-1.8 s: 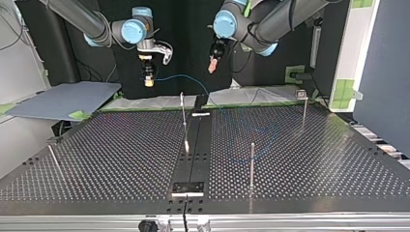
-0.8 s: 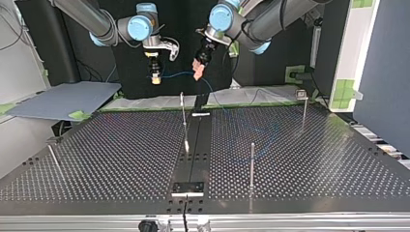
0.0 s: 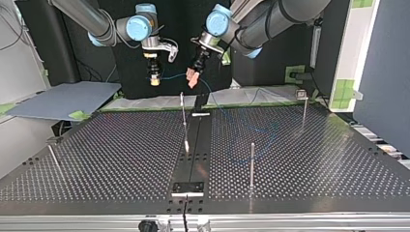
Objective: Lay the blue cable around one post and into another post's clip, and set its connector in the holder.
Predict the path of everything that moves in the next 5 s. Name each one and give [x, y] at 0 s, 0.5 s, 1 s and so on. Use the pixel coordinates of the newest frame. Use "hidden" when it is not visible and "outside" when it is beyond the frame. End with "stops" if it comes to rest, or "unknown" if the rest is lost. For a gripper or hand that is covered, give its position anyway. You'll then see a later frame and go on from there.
blue cable: [229, 119] [228, 120] [227, 120] [226, 120] [228, 119] [229, 119] [230, 119] [235, 118] stops
robot's left gripper: [193, 77] [194, 81] [191, 74] [192, 70] [196, 76] [197, 78] [199, 80] [198, 82] [198, 82] [197, 85] [197, 90]
robot's right gripper: [156, 80] [153, 81] [151, 83] [151, 82] [154, 81] [156, 81] [156, 81] [156, 81] [151, 84] [150, 80] [144, 86]

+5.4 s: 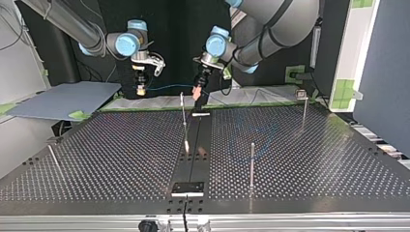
blue cable: [236, 117] [235, 117] [234, 117] [233, 117] [233, 117] [232, 117] [231, 117] [229, 117] stops
robot's left gripper: [197, 92] [199, 92] [200, 95] [200, 95] [200, 95] [201, 95] [200, 99] [200, 102] [200, 104] [200, 109] [197, 104]
robot's right gripper: [142, 90] [141, 89] [139, 93] [139, 93] [139, 92] [136, 92] [132, 93] [128, 95] stops

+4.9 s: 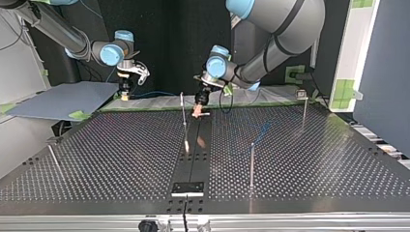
blue cable: [224, 117] [230, 114] [231, 114] [232, 113] [231, 113] [229, 113] [229, 113] stops
robot's left gripper: [198, 109] [192, 93] [193, 88] [196, 91] [201, 94] [202, 97] [204, 96] [207, 103] [209, 104] stops

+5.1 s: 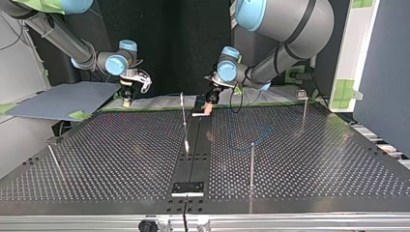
robot's left gripper: [209, 107] [209, 107] [210, 103] [199, 94] [199, 95] [196, 96] [193, 94] [191, 94] [191, 94] [193, 94] [195, 90]

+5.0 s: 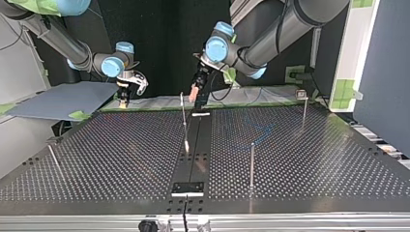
robot's left gripper: [195, 90] [202, 79] [217, 71] [230, 81] [242, 91] [252, 94] [263, 95] [247, 101] [241, 101] [244, 105] [264, 115]

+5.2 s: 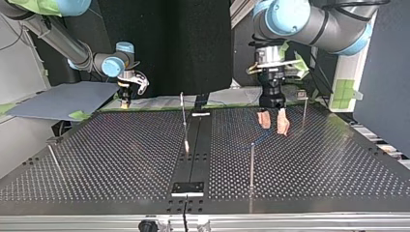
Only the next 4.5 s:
blue cable: [226, 117] [229, 117] [230, 117] [229, 120] [229, 123] [229, 125] [228, 125] [227, 124] [226, 124] [224, 123]
robot's left gripper: [273, 120] [290, 133] [294, 148] [278, 162] [283, 182] [272, 171] [271, 162] [272, 156] [271, 156] [274, 157]
robot's right gripper: [126, 103] [126, 103] [127, 104] [129, 103] [130, 103] [130, 103] [130, 103] [125, 102] [115, 97] [109, 99]

